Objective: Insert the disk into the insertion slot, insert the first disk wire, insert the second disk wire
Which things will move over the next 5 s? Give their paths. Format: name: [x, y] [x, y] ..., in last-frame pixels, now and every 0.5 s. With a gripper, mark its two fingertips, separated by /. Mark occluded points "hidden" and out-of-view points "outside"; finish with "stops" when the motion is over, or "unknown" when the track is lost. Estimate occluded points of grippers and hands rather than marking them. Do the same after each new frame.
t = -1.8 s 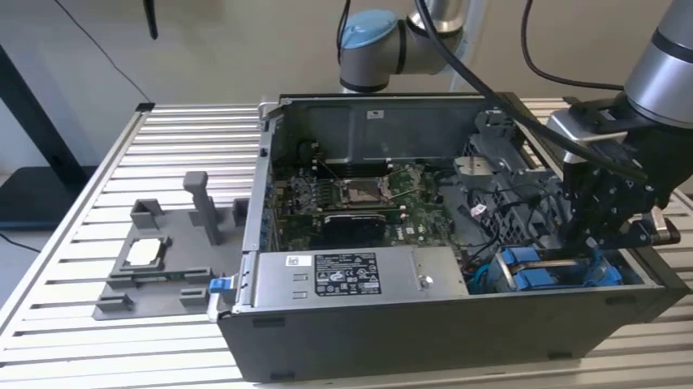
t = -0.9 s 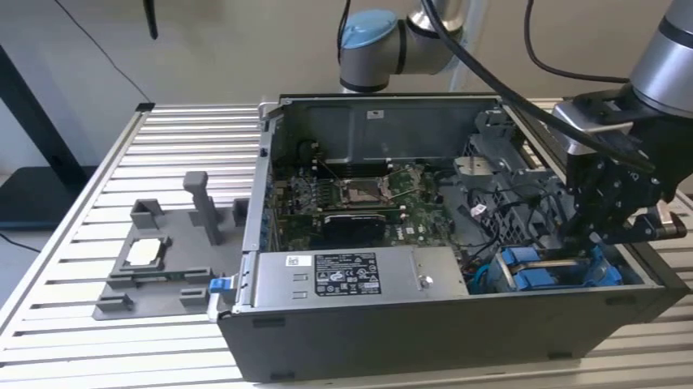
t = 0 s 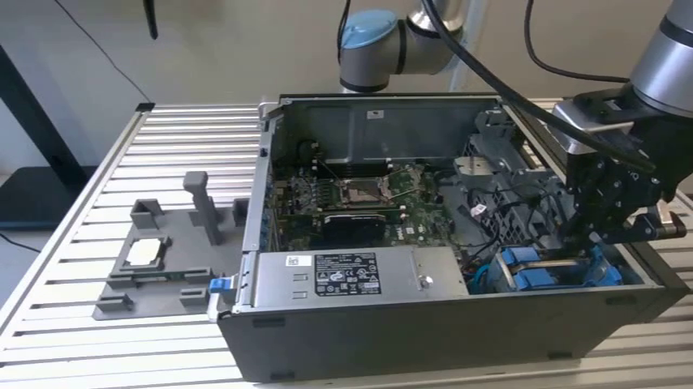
gripper: [571, 233]/[579, 245] [571, 229]/[579, 241] [574, 224]/[582, 236] [575, 219]/[584, 232] [575, 215]/[584, 227] [574, 210]/[582, 222] [572, 206]/[580, 218] [570, 203]/[579, 215] [568, 200]/[577, 212] [565, 198]/[574, 210] [561, 196]/[570, 208]

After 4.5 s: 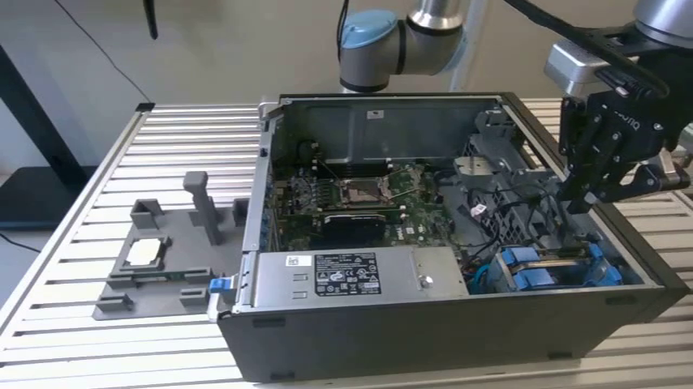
gripper: [565, 198]/[574, 210] [561, 196]/[570, 208] [555, 195]/[564, 206] [549, 193]/[558, 204] [543, 191]/[552, 203] [543, 187]/[552, 199] [539, 186]/[547, 198] [534, 187]/[542, 199] [531, 190]/[539, 201] stops

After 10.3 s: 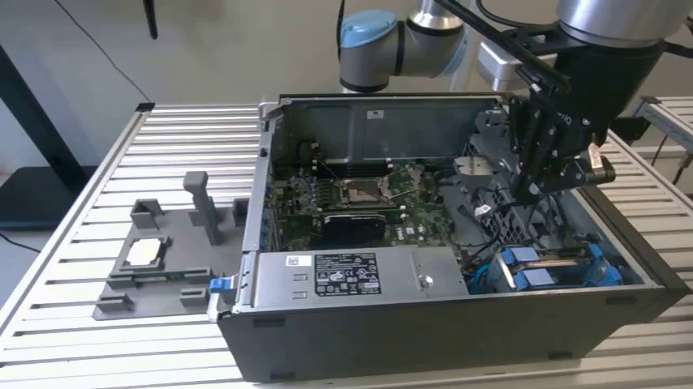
gripper: [523, 196]/[525, 200] [524, 198]/[527, 202] [527, 202]/[529, 206] [530, 209]/[532, 212] [534, 216]/[537, 220] [538, 222]/[540, 226] [536, 220]/[539, 224] [540, 224]/[542, 229] stops

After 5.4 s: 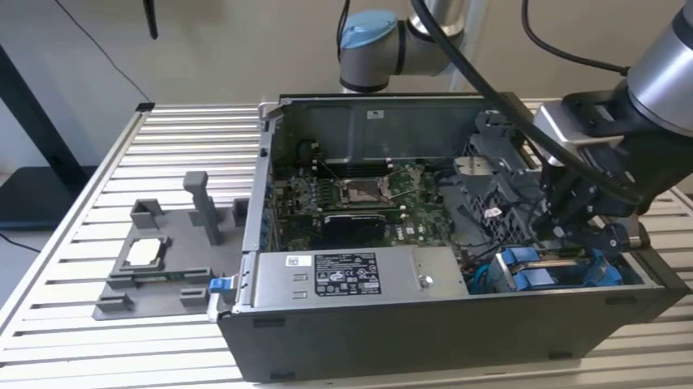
gripper: [542, 229]/[544, 234] [544, 234]/[547, 238] [545, 238]/[548, 242] [546, 237]/[548, 242] [548, 237]/[549, 241] [548, 238]/[550, 242] stops

